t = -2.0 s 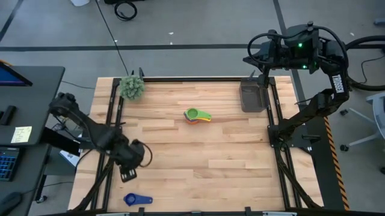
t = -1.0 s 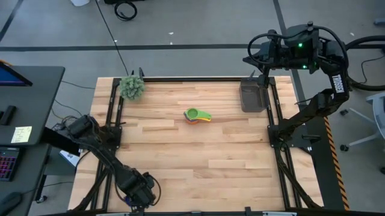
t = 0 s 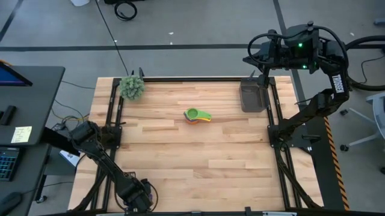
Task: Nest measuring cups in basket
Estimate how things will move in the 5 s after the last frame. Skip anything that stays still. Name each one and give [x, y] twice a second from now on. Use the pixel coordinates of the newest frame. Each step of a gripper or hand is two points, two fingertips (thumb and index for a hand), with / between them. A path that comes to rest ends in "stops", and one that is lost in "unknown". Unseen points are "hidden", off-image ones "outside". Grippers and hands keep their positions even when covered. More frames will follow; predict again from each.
blue measuring cup: [137, 199] hidden hidden [147, 174] [156, 159] [171, 126] [187, 105] [195, 109] [195, 113] [194, 115] [194, 116]
robot's left gripper: [129, 195]/[129, 199] [130, 197]/[131, 202] [131, 200]/[131, 200] [136, 177]/[136, 178] [147, 158]/[147, 159] [167, 122]/[167, 122] [183, 100]/[183, 101] [189, 108]/[189, 109] [192, 111]/[192, 111] [189, 111]/[189, 113] [191, 103]/[191, 106]

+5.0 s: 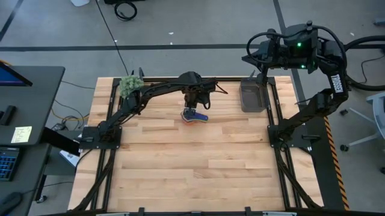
robot's left gripper: [191, 103]/[191, 106] [189, 107]/[190, 108] [180, 93]/[180, 94] [174, 90]/[175, 91] [149, 84]/[150, 85] [158, 104]/[159, 104] [163, 115]/[164, 115] [167, 109]/[170, 110] [168, 113]/[171, 113] [168, 112]/[171, 113] [172, 118]/[176, 118]
robot's right gripper: [242, 59]/[242, 59] [243, 62]/[243, 62] [240, 69]/[241, 69] [230, 79]/[230, 78] [232, 76]/[232, 76] stops

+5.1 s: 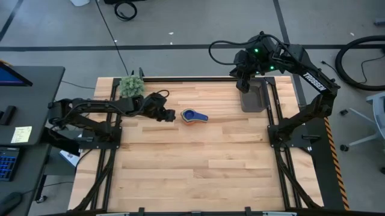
robot's left gripper: [172, 118]/[176, 118] [173, 126]/[177, 127] [173, 127]/[176, 128] [173, 127]/[176, 128] [173, 129]/[176, 130] [172, 127]/[175, 129] [172, 126]/[175, 128] [172, 125]/[174, 127] [169, 122]/[171, 124] [161, 116]/[164, 119] [163, 115]/[167, 118]
robot's right gripper: [229, 76]/[230, 74] [229, 76]/[230, 74] [228, 82]/[228, 77] [219, 97]/[219, 89] [212, 109]/[213, 101] [203, 117]/[203, 109] [201, 120]/[200, 109] [197, 118]/[196, 106] [193, 115]/[194, 103] [184, 135]/[186, 125] [194, 135]/[197, 126]

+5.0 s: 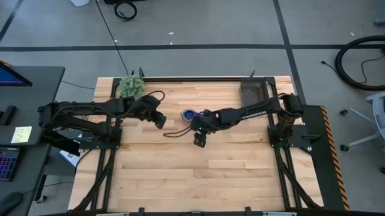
robot's right gripper: [194, 135]/[197, 126] [197, 133]/[200, 125] [198, 121]/[202, 113] [196, 122]/[199, 113] [192, 138]/[193, 128] [188, 143]/[189, 133] [188, 131]/[188, 121] [190, 128]/[189, 118] [191, 125]/[190, 115] [191, 121]/[191, 112] [193, 119]/[193, 110]

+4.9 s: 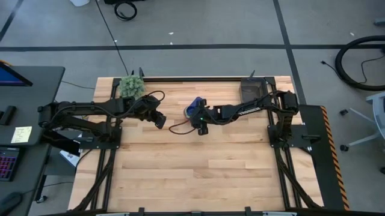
blue measuring cup: [193, 107] hidden hidden hidden hidden hidden [194, 112] hidden hidden hidden [202, 122]
stack of colorful nested measuring cups: [192, 111] [192, 111] [192, 111] [192, 112] [192, 112] [191, 109] [186, 103] stops
robot's right gripper: [193, 120]/[193, 111] [193, 120]/[192, 111] [192, 121]/[191, 113] [192, 121]/[191, 116] [192, 122]/[191, 118] [192, 122]/[192, 119] [192, 120]/[192, 120] [199, 126]/[199, 125] [202, 131]/[201, 128] [201, 132]/[200, 128] [210, 113]/[209, 108]

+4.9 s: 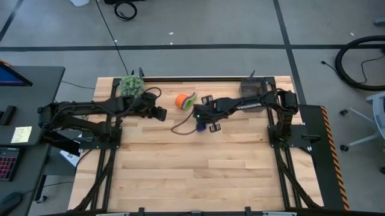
human hand: outside outside [221, 215]/[218, 212] [222, 215]/[216, 210] [222, 215]/[212, 207] [218, 215]/[209, 209] [214, 215]/[206, 210] [215, 215]/[207, 209] [219, 214]/[208, 206] [220, 213]/[209, 204] [221, 213]/[210, 203]
robot's left gripper: [162, 111]/[166, 112] [162, 103]/[166, 104] [168, 99]/[172, 99] [172, 96]/[176, 95] stops
robot's right gripper: [208, 116]/[207, 111] [207, 102]/[207, 97] [198, 94]/[197, 89] [195, 94]/[193, 89] [194, 97]/[192, 92] [191, 98]/[189, 94] [190, 102]/[188, 97] [192, 98]/[190, 93] [195, 98]/[192, 93] [194, 94]/[193, 90] [193, 91]/[192, 90]

